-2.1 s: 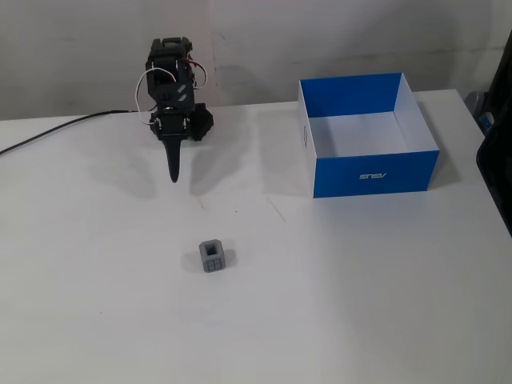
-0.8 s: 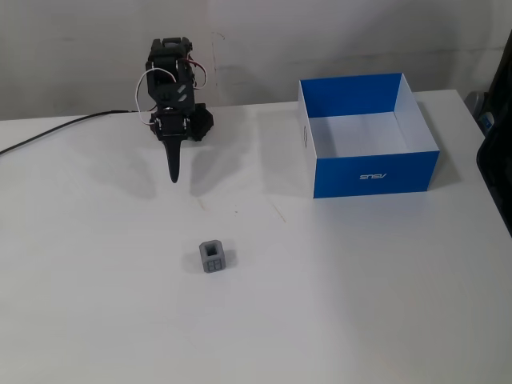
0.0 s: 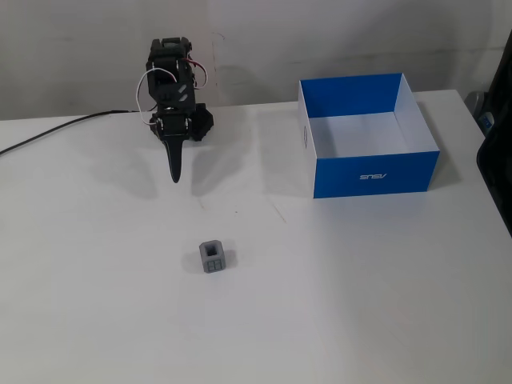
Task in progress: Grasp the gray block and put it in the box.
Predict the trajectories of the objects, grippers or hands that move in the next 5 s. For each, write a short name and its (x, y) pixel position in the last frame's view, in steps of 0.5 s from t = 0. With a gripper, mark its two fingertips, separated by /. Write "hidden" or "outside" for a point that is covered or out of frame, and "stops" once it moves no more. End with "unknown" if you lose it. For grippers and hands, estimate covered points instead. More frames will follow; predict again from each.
black robot gripper: (176, 182)/(176, 180) (177, 175)/(177, 174) (176, 162)/(176, 161) (172, 156)/(172, 154) (163, 163)/(163, 161) (159, 177)/(159, 175) (171, 188)/(171, 185) (186, 202)/(185, 196) (198, 219)/(195, 208) (206, 236)/(202, 220) (208, 252)/(205, 235)

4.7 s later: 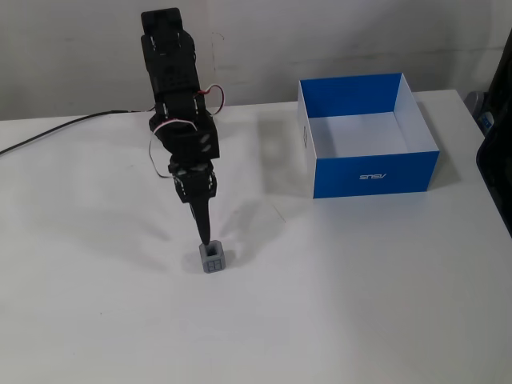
gray block: (212, 256) (212, 256) (211, 253) (207, 246) (199, 227) (214, 179) (232, 138) (247, 118) (262, 105) (277, 94) (302, 88)
black robot gripper: (206, 244)/(203, 228) (209, 258)/(206, 240) (209, 263)/(206, 245) (202, 258)/(201, 240) (194, 241)/(193, 224) (210, 190)/(206, 181) (232, 146)/(222, 141) (249, 123)/(235, 120) (265, 108)/(247, 109) (281, 94)/(264, 102) (308, 85)/(290, 96)

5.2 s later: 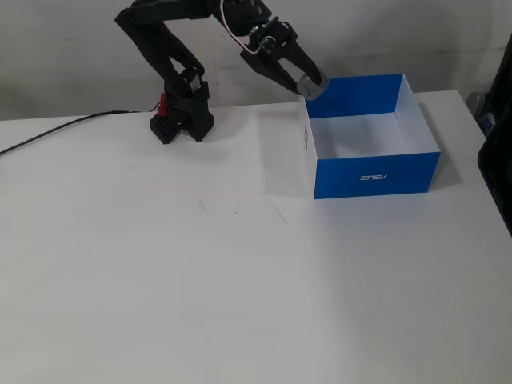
gray block: (313, 85) (334, 93) (350, 110) (348, 142) (348, 148) stops
black robot gripper: (319, 82)/(300, 94) (342, 90)/(319, 101) (358, 110)/(337, 116) (358, 111)/(337, 116) (339, 119)/(328, 122) (313, 128)/(309, 129) (284, 128)/(280, 129) (253, 125)/(250, 125) (225, 130)/(223, 130) (200, 140)/(198, 139) (184, 156)/(183, 154)

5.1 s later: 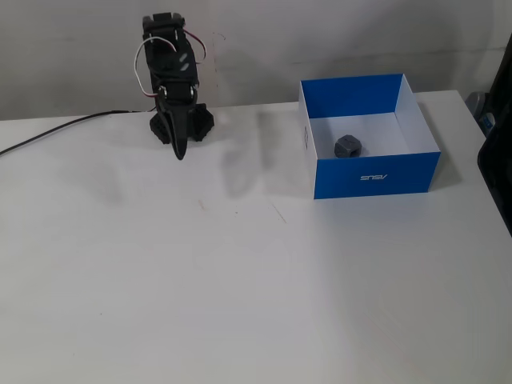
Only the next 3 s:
black robot gripper: (181, 159)/(180, 158) (175, 172)/(175, 170) (170, 182)/(169, 180) (164, 182)/(164, 180) stops

